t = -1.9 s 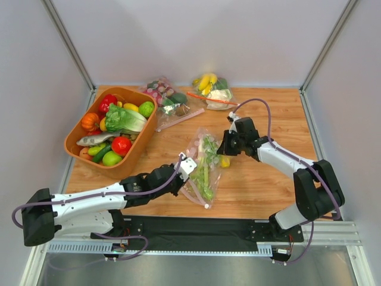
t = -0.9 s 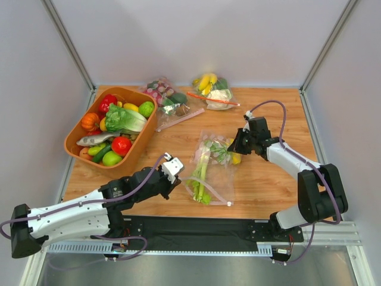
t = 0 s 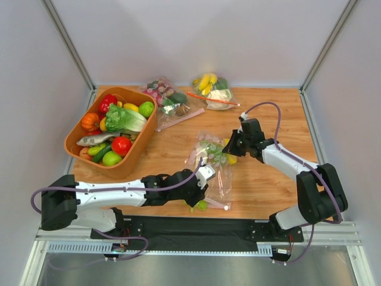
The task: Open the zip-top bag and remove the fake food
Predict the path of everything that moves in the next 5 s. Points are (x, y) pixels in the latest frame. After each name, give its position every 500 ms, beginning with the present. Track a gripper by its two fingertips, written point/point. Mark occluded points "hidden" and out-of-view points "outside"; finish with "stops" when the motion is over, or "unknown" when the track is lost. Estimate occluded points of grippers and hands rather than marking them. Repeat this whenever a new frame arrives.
clear zip-top bag with pink dots: (210, 171) (210, 167) (208, 166) (206, 166) (209, 166) (217, 166) (218, 164) (216, 163) stops
celery stalk: (200, 182) (200, 176) (199, 173) (196, 170) (196, 172) (198, 180) (186, 188) (162, 194) (143, 153) (146, 112) (137, 93)
green grape bunch: (215, 153) (215, 150) (215, 150) (214, 150) (217, 150) (225, 150) stops
yellow mango: (230, 152) (230, 149) (230, 149) (229, 150) (232, 150) (240, 148) stops
robot's left gripper: (202, 193)/(204, 196) (183, 194)/(191, 201) (182, 187)/(195, 196) (186, 186)/(200, 195) (191, 189)/(191, 189) (184, 200)/(184, 200) (178, 205)/(178, 205) (159, 192)/(159, 192) (133, 152)/(133, 152) (141, 107)/(141, 107) (137, 88)/(137, 88)
robot's right gripper: (224, 150)/(224, 150) (224, 146)/(224, 146) (223, 146)/(224, 146) (221, 147)/(221, 147) (224, 147)/(224, 147) (233, 144)/(234, 145) (234, 144)/(234, 144) (235, 143)/(236, 143) (234, 144)/(235, 144) stops

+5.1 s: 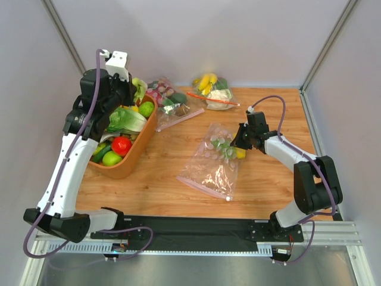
clear zip-top bag with pink dots: (213, 163) (213, 163) (213, 163) (213, 163) (213, 163) (213, 163) (212, 164) (212, 164) (213, 164) (216, 167) (220, 171)
celery stalk: (135, 91) (128, 94) (120, 94) (119, 96) (132, 93) (143, 101) (153, 104) stops
green grape bunch: (224, 149) (224, 149) (223, 149) (222, 150) (222, 150) (222, 150) (222, 150) (223, 150) (223, 151) (226, 153) (229, 159)
yellow mango: (239, 147) (238, 146) (237, 146) (237, 146) (237, 146) (237, 146) (237, 146) (237, 147) (238, 147) (241, 151) (244, 159)
robot's left gripper: (135, 88)/(135, 88) (123, 92)/(123, 92) (114, 91)/(114, 91) (117, 94)/(117, 94) (132, 94)/(134, 94) (140, 105)/(145, 106) (134, 105)/(152, 107) (127, 103)/(148, 107) (176, 155)/(191, 168) (187, 181)/(199, 194) (185, 184)/(198, 195)
robot's right gripper: (232, 144)/(232, 144) (231, 145)/(231, 145) (230, 146)/(230, 146) (230, 146)/(230, 146) (229, 146)/(230, 146) (230, 146)/(230, 146) (230, 146)/(230, 146) (230, 146)/(230, 146) (231, 147)/(231, 147) (233, 145)/(233, 145) (236, 154)/(236, 154)

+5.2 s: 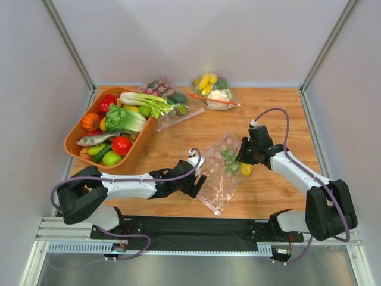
clear zip-top bag with pink dots: (221, 173) (223, 175) (223, 175) (223, 175) (223, 175) (225, 169) (224, 165) (220, 165) (217, 167) (219, 171) (221, 174)
green grape bunch: (231, 162) (235, 165) (235, 164) (235, 164) (235, 164) (238, 161) hidden hidden (224, 172) (220, 176) (222, 176)
yellow mango: (246, 163) (252, 166) (252, 165) (252, 165) (252, 165) (254, 164) hidden hidden (242, 173) (237, 179) (239, 179)
robot's left gripper: (186, 178)/(200, 188) (182, 171)/(197, 180) (171, 156)/(188, 163) (166, 162)/(183, 169) (162, 164)/(179, 170) (165, 163)/(180, 172) (185, 164)/(196, 177) (193, 164)/(200, 173) (194, 167)/(198, 172) (200, 167)/(204, 173) (202, 169)/(207, 175)
robot's right gripper: (236, 159)/(240, 160) (235, 155)/(248, 156) (204, 187)/(215, 180) (198, 200)/(208, 190) (203, 198)/(206, 195) (202, 188)/(202, 188) (203, 175)/(203, 174) (201, 171)/(201, 171) (202, 168)/(202, 168) (196, 168)/(196, 168) (202, 165)/(214, 162)

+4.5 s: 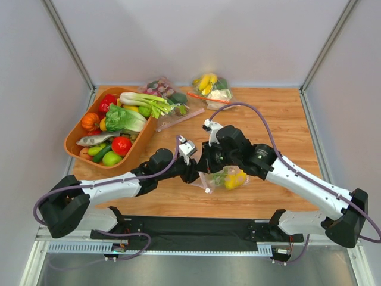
clear zip-top bag with pink dots: (220, 171) (221, 174) (224, 172) (227, 171) (228, 174) (227, 178) (228, 178) (226, 180) stops
green grape bunch: (220, 176) (222, 176) (223, 173) (224, 172) (224, 175) (222, 178) (223, 179) (222, 181) (217, 185) (211, 193) (193, 187)
yellow mango: (236, 179) (239, 178) (240, 179) (239, 176) (237, 181) (236, 185) (236, 187) (235, 189) (233, 191) (234, 191) (237, 191)
robot's left gripper: (200, 166)/(205, 172) (202, 169)/(207, 175) (203, 169)/(209, 177) (212, 171)/(220, 181) (216, 176)/(224, 187) (214, 183)/(221, 194) (215, 182)/(221, 190) (221, 187)/(221, 188) (211, 187)/(211, 187) (200, 196)/(200, 196) (187, 190)/(187, 190)
robot's right gripper: (196, 168)/(196, 168) (204, 164)/(216, 161) (237, 164)/(251, 166) (239, 165)/(244, 166) (237, 169)/(239, 170) (237, 171)/(239, 172) (237, 173)/(239, 173) (238, 173)/(240, 174) (238, 175)/(238, 175) (246, 173)/(246, 173) (247, 173)/(247, 173)

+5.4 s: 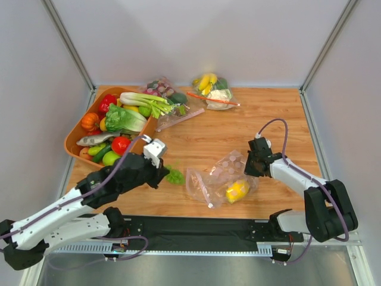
green grape bunch: (172, 175) (137, 135) (110, 134) (97, 145) (96, 149) hidden (96, 149) stops
yellow mango: (238, 191) (238, 190) (238, 190) (238, 190) (238, 190) (238, 190) (238, 190) (238, 190) (238, 192) (236, 193) (229, 192)
robot's left gripper: (169, 170)/(169, 170) (131, 128)/(131, 128) (88, 128)/(88, 128) (82, 137)/(83, 137) (81, 137)/(96, 134) (99, 129)/(116, 129) (174, 161)/(181, 166) (187, 187)/(191, 191) (201, 189)/(205, 194) (209, 192)/(215, 198) (199, 178)/(207, 184)

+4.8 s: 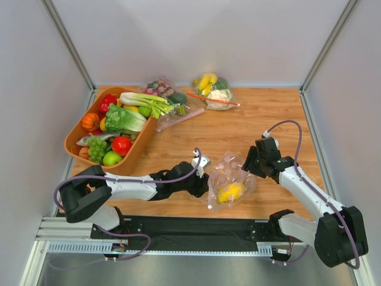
clear zip-top bag with pink dots: (229, 182) (226, 181) (221, 184) (220, 186) (217, 187) (218, 187) (218, 187) (223, 183) (230, 179) (232, 172) (231, 172)
yellow mango: (231, 192) (227, 192) (224, 197) (222, 199) (222, 200) (221, 199) (221, 199) (216, 199) (205, 191) (185, 158) (135, 123)
robot's left gripper: (202, 182)/(209, 188) (198, 178)/(206, 184) (197, 182)/(205, 189) (202, 195)/(208, 202) (205, 201)/(211, 211) (208, 196)/(215, 208) (213, 197)/(218, 205) (205, 198)/(210, 207) (195, 193)/(200, 202) (176, 174)/(184, 181) (123, 123)/(135, 123)
robot's right gripper: (243, 168)/(252, 172) (235, 182)/(244, 184) (238, 190)/(239, 190) (233, 186)/(233, 186) (232, 185)/(232, 185) (231, 185)/(231, 185) (230, 186)/(231, 186) (237, 180)/(237, 180) (247, 174)/(248, 174) (256, 167)/(256, 167) (248, 157)/(262, 165)

